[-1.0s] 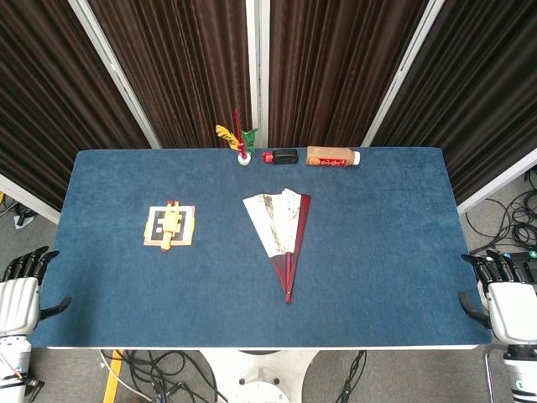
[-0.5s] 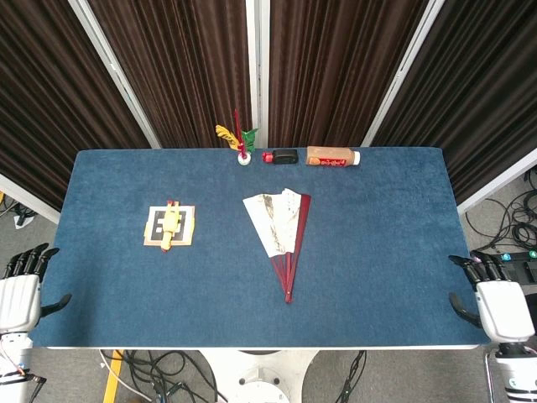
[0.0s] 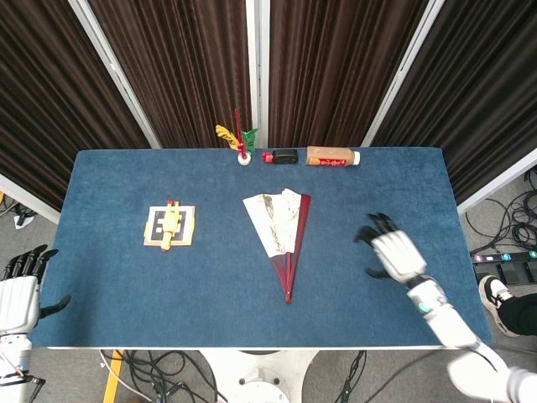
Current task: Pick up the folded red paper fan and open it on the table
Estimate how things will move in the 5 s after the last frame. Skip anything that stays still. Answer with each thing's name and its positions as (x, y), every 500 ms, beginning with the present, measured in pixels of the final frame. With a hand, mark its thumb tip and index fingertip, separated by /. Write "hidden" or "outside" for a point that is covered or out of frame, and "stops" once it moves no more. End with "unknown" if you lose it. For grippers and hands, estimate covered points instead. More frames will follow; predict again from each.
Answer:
red folding paper fan: (280, 232) (280, 232) (278, 231) (279, 230) (299, 222) (300, 218) (266, 225) (230, 238) (215, 239) (214, 237) (226, 233)
left robot hand: (70, 296)/(57, 251) (65, 297)/(50, 251) (67, 298)/(51, 253) (70, 293)/(55, 247) (93, 270)/(79, 221) (136, 249)/(124, 196) (181, 245)/(175, 193) (225, 250)/(233, 198) (237, 249)/(240, 210) (235, 245)/(236, 212) (218, 243)/(222, 222)
right robot hand: (367, 270)/(355, 240) (310, 251)/(299, 228) (301, 247)/(290, 231) (296, 243)/(284, 230) (299, 235)/(285, 221) (298, 229)/(284, 214) (282, 233)/(270, 217) (253, 243)/(241, 227) (239, 242)/(228, 225) (238, 240)/(229, 224) (249, 236)/(241, 222)

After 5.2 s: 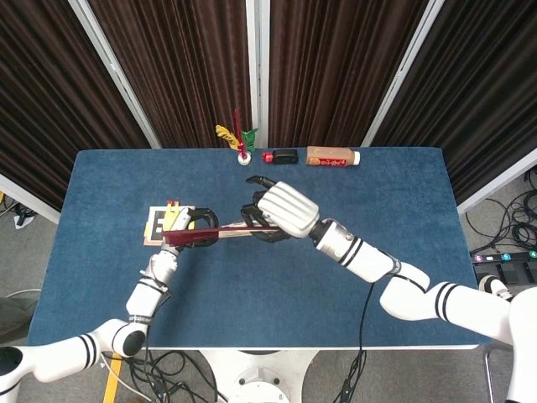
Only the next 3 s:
red folding paper fan: (232, 231) (239, 228) (263, 224) (276, 224) (281, 227) stops
left robot hand: (211, 242)/(216, 227) (179, 240)/(181, 228) (172, 241)/(172, 227) (177, 240)/(179, 212) (177, 239)/(178, 196) (161, 241)/(159, 188) (122, 248)/(112, 193)
right robot hand: (254, 233)/(247, 221) (284, 243)/(274, 229) (303, 250)/(288, 235) (316, 249)/(302, 235) (336, 257)/(315, 230) (363, 268)/(336, 223) (394, 259)/(382, 212)

